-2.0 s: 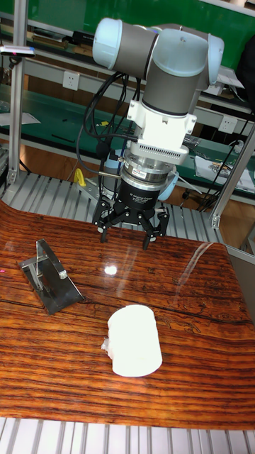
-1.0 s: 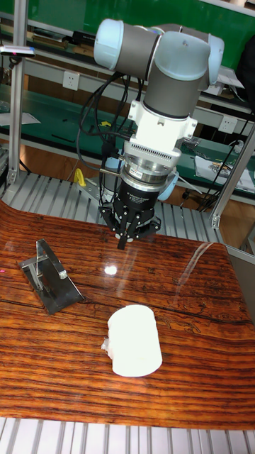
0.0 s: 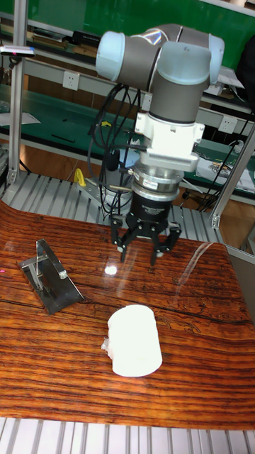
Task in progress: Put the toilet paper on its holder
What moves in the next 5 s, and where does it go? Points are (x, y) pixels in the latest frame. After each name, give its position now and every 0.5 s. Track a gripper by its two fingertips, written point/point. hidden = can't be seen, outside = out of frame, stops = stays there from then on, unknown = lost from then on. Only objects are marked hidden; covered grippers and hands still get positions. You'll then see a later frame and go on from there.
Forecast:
black two-finger gripper: (122, 262)/(152, 265) (128, 273)/(160, 276) (132, 285)/(165, 285) (132, 285)/(164, 286) (130, 286)/(160, 288) (128, 286)/(156, 289) (126, 286)/(162, 289) (126, 288)/(168, 291) (128, 295)/(170, 298) (126, 306)/(167, 309) (124, 311)/(164, 315)

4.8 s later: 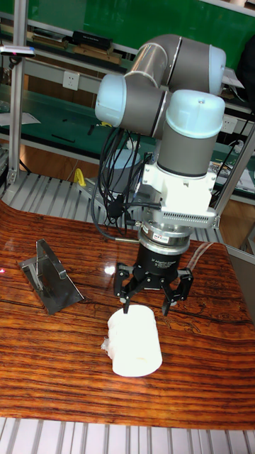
white toilet paper roll: (135, 341) (135, 341) (135, 341) (135, 341) (135, 341) (135, 342) (135, 342) (133, 343) (128, 345) (124, 347) (121, 345)
black two-finger gripper: (126, 313)/(165, 316) (122, 309)/(162, 313) (120, 306)/(160, 311) (119, 312)/(160, 318) (118, 318)/(159, 324) (117, 323)/(159, 328) (115, 329)/(158, 332) (114, 333)/(156, 334) (110, 337)/(148, 334) (107, 337)/(142, 335) (104, 335)/(139, 333)

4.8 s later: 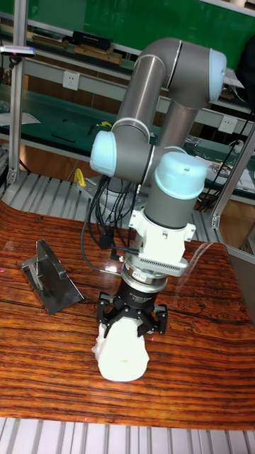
white toilet paper roll: (122, 347) (120, 342) (119, 337) (118, 333) (113, 327) (108, 320) (108, 320) (104, 316) (98, 309) (93, 305) (85, 301)
black two-finger gripper: (105, 338)/(139, 336) (103, 332)/(138, 329) (100, 327)/(136, 322) (98, 323)/(135, 316) (94, 319)/(128, 308) (89, 315)/(121, 300) (89, 315)/(121, 300) (86, 310)/(117, 296) (81, 304)/(112, 291) (75, 299)/(106, 287) (68, 296)/(99, 284)

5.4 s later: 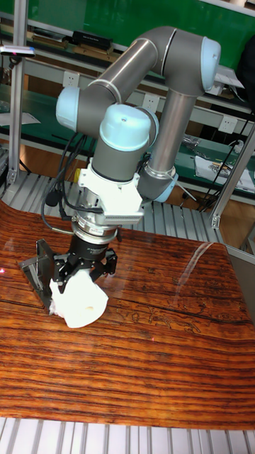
white toilet paper roll: (79, 298) (81, 302) (80, 299) (75, 295) (67, 294) (67, 298) (69, 298) (74, 295) (70, 301) (66, 306) (61, 304)
metal toilet paper holder: (51, 279) (51, 279) (50, 278) (47, 277) (38, 277) (37, 279) stops
black two-finger gripper: (61, 293)/(92, 281) (64, 297)/(95, 284) (65, 294)/(94, 281) (60, 290)/(88, 276) (51, 289)/(80, 274) (51, 294)/(79, 277) (52, 295)/(81, 278) (57, 291)/(86, 276) (53, 297)/(83, 282) (48, 302)/(79, 287) (43, 300)/(74, 286)

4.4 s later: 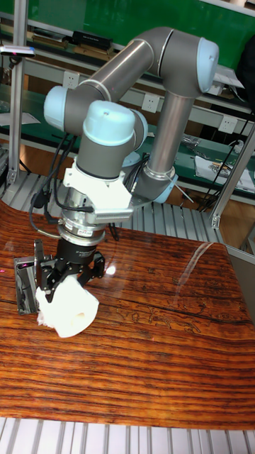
white toilet paper roll: (67, 306) (62, 305) (56, 303) (53, 304) (52, 305) (49, 305) (45, 303) (42, 302) (42, 302) (42, 303) (45, 304)
black two-finger gripper: (49, 302)/(80, 287) (44, 300)/(75, 287) (38, 298)/(70, 286) (35, 298)/(68, 287) (34, 298)/(68, 290) (30, 297)/(65, 291) (26, 295)/(61, 289) (23, 294)/(58, 288) (23, 294)/(58, 288) (23, 294)/(58, 288) (26, 295)/(61, 289)

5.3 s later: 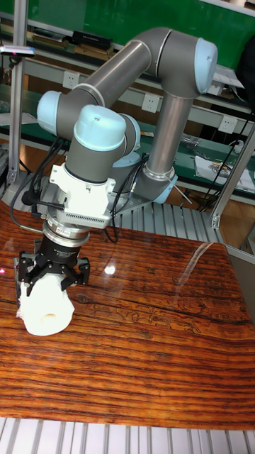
white toilet paper roll: (47, 304) (46, 303) (44, 301) (44, 298) (44, 296) (44, 293) (43, 293) (43, 294) (47, 294) (50, 294) (53, 294)
metal toilet paper holder: (35, 279) (35, 278) (35, 278) (35, 277) (35, 275) stops
black two-finger gripper: (28, 296)/(63, 290) (27, 294)/(62, 288) (26, 292)/(61, 287) (26, 290)/(60, 285) (26, 287)/(60, 282) (26, 283)/(61, 280) (25, 283)/(60, 280) (25, 284)/(59, 281) (29, 285)/(63, 281) (32, 286)/(66, 281) (35, 286)/(69, 281)

